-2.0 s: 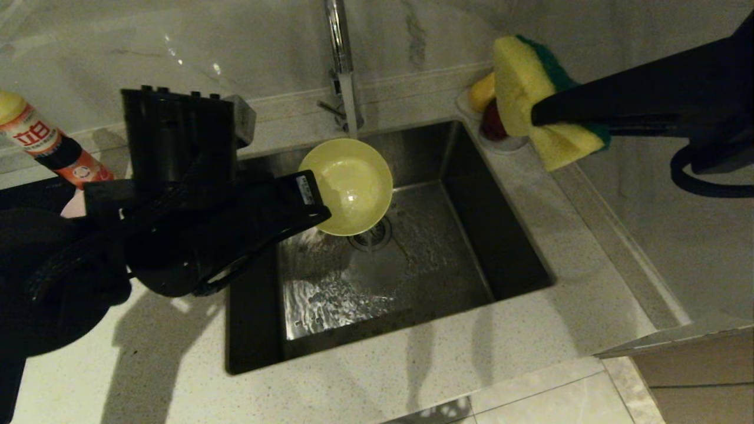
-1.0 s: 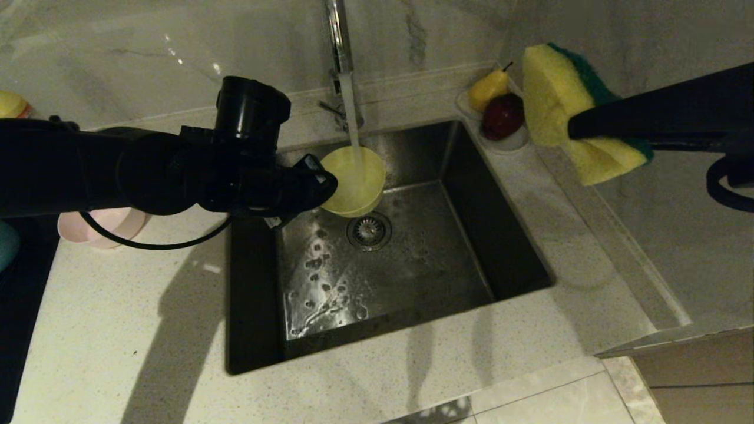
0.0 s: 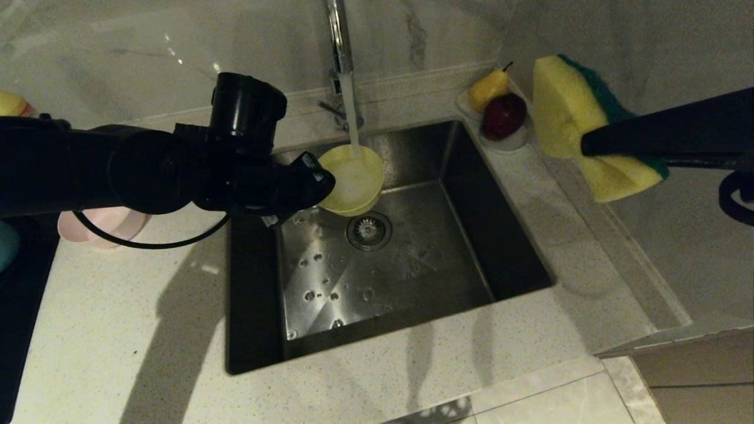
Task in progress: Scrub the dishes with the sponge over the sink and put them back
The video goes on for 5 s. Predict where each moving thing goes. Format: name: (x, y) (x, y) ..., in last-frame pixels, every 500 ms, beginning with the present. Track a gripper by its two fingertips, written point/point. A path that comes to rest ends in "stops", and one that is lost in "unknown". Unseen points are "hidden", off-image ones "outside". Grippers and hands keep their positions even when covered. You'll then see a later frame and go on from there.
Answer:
yellow bowl: (350, 180) (321, 155) (292, 129) (251, 89) (197, 35) (174, 38) (183, 120) (170, 193) (121, 240) (128, 266) (128, 272)
yellow and green sponge: (595, 130) (589, 152) (583, 175) (577, 190) (573, 194) (570, 200) (579, 207) (585, 212) (582, 212) (578, 215) (577, 220)
robot's left gripper: (325, 191)/(326, 190) (309, 184)/(310, 184) (270, 143)/(271, 143) (210, 75)/(211, 75) (136, 10)/(137, 10) (135, 27)/(137, 27) (190, 145)/(191, 145) (127, 201)/(128, 201) (78, 259)/(79, 259) (87, 283)/(88, 282) (72, 294)/(107, 269)
robot's right gripper: (609, 120)/(608, 121) (605, 136)/(604, 137) (592, 176)/(592, 177) (586, 187)/(586, 188) (581, 187)/(580, 188) (573, 198)/(573, 199) (579, 210)/(579, 211) (584, 211)/(585, 211) (583, 208)/(584, 209) (578, 212)/(578, 212) (577, 217)/(577, 218)

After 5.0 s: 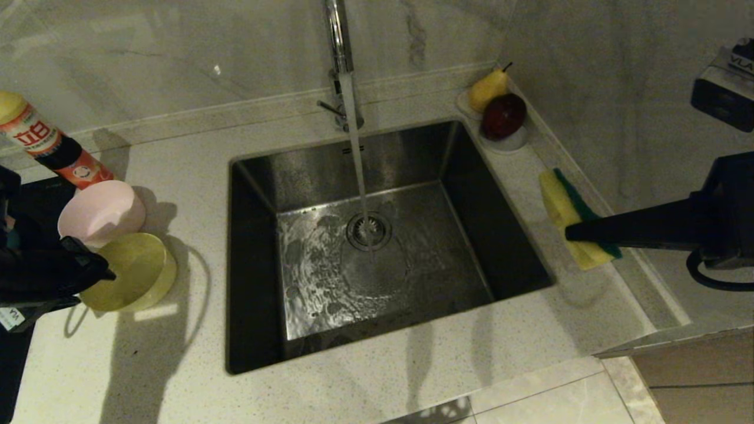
yellow and green sponge: (577, 220) (579, 225) (594, 218) (604, 218) (615, 219) (617, 229) (618, 240) (620, 249) (630, 254) (625, 272) (620, 290)
robot's left gripper: (72, 294)/(107, 269) (16, 236)/(64, 207) (74, 111)/(75, 111) (142, 91)/(143, 91) outside outside outside outside outside stops
robot's right gripper: (577, 217)/(577, 218) (579, 221)/(580, 221) (596, 214)/(596, 215) (607, 212)/(607, 212) (618, 214)/(618, 214) (612, 228)/(612, 228) (617, 236)/(618, 236) (620, 247)/(621, 247) (630, 253)/(631, 253) (633, 278)/(634, 277) (634, 299)/(635, 299)

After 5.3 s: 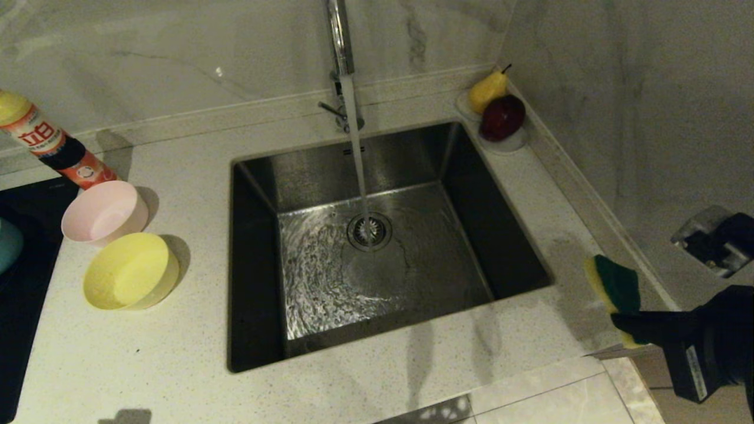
yellow and green sponge: (617, 299) (588, 307) (580, 302) (576, 292) (572, 283) (571, 275) (573, 269) stops
robot's right gripper: (616, 305)/(617, 304) (582, 306)/(584, 305) (575, 299)/(577, 299) (572, 293)/(573, 293) (566, 280)/(567, 280) (566, 273)/(567, 273) (571, 266)/(572, 266) (567, 271)/(577, 268) (552, 272)/(593, 257) (540, 274)/(593, 261) (531, 280)/(589, 271)

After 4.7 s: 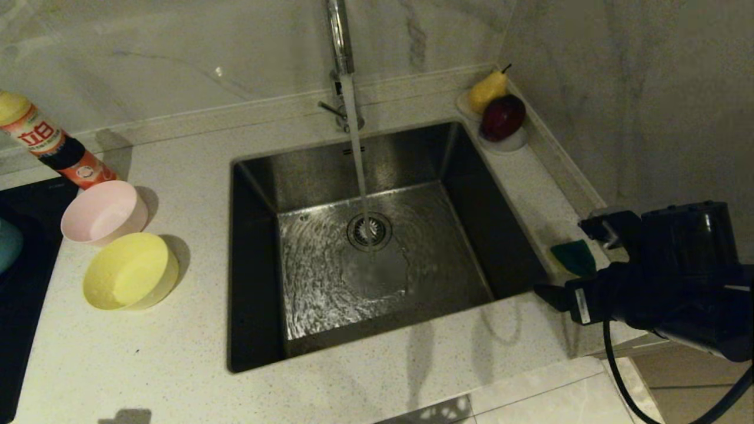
robot's right gripper: (535, 276)/(591, 265) (529, 274)/(587, 268) (534, 252)/(596, 246) (542, 249)/(592, 243) (587, 207)/(589, 207) (695, 232)/(696, 231) outside outside outside outside outside

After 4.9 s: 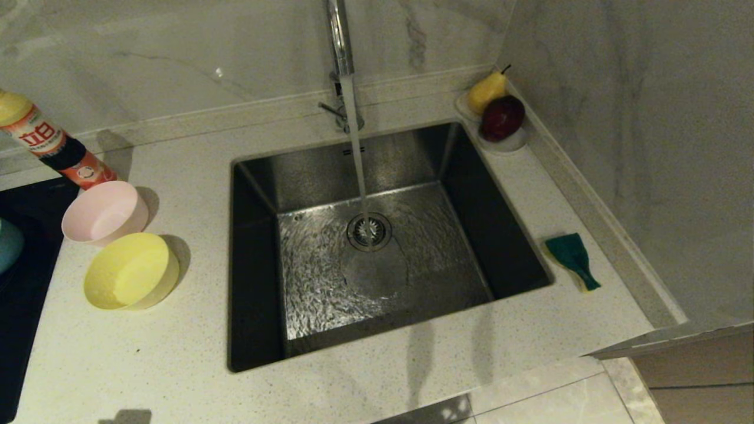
robot's left gripper: outside outside outside outside outside (92, 153)/(92, 152) (271, 135)/(271, 135) (312, 156)/(312, 156) (326, 150)/(326, 150) (330, 135)/(330, 134) (331, 125)/(332, 125)

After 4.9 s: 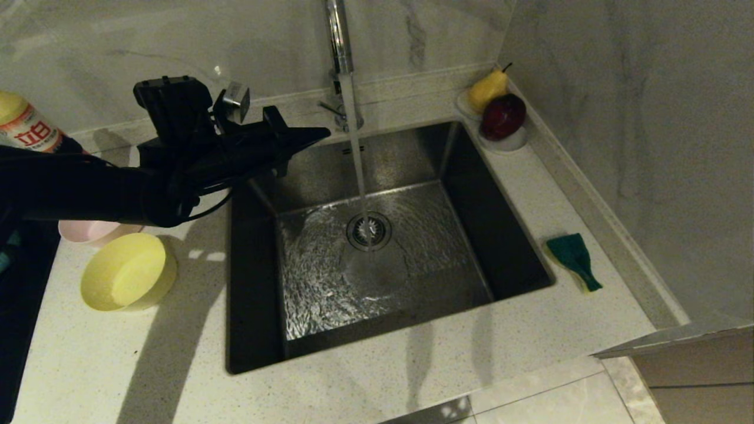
robot's left gripper: (332, 127)/(332, 127) (332, 113)/(332, 112) (331, 105)/(332, 105) (329, 100)/(329, 100) (324, 102)/(324, 102) (305, 105)/(305, 105) (229, 76)/(229, 76) (14, 56)/(16, 56) outside outside outside

